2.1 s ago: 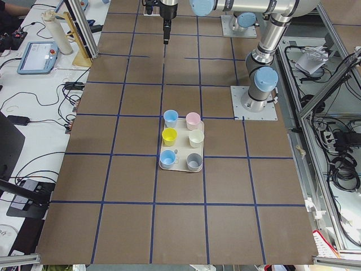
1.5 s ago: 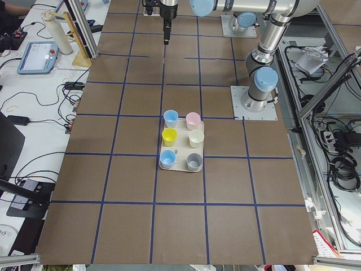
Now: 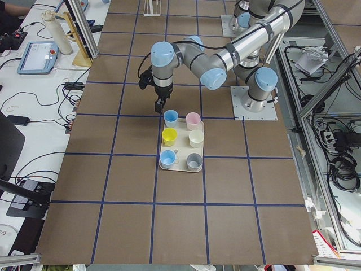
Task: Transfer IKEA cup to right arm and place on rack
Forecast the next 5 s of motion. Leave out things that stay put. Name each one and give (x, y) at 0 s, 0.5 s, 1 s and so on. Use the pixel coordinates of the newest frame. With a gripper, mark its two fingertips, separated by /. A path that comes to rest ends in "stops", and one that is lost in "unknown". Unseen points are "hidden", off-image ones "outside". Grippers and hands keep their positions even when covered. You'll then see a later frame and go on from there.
light blue cup: (168, 159) (168, 159) (168, 159) (168, 159) (168, 159) (168, 159) (168, 159) (162, 135) (157, 109) (155, 77) (158, 38)
robot's left gripper: (161, 112)/(168, 98) (153, 133)/(161, 119) (152, 143)/(162, 129) (156, 162)/(165, 146) (160, 171)/(168, 155) (162, 171)/(169, 157) (164, 167)/(166, 162) (165, 161)/(165, 160) (153, 133)/(153, 133) (148, 74)/(148, 74) (153, 39)/(153, 39)

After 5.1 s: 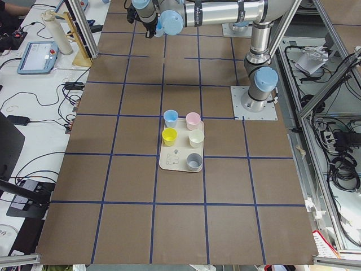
light blue cup: (159, 28) (161, 8) hidden hidden hidden hidden hidden hidden hidden hidden hidden
robot's left gripper: (155, 33)/(155, 33) (163, 16)/(163, 15) (167, 0)/outside outside outside outside outside outside outside outside outside

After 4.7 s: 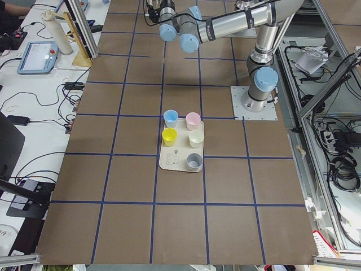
robot's left gripper: outside (167, 5)/outside (166, 27)/(162, 10) (166, 53)/(164, 38) (161, 50)/(162, 38) (164, 39)/(165, 28) (164, 40)/(164, 29) (163, 41)/(163, 30) stops

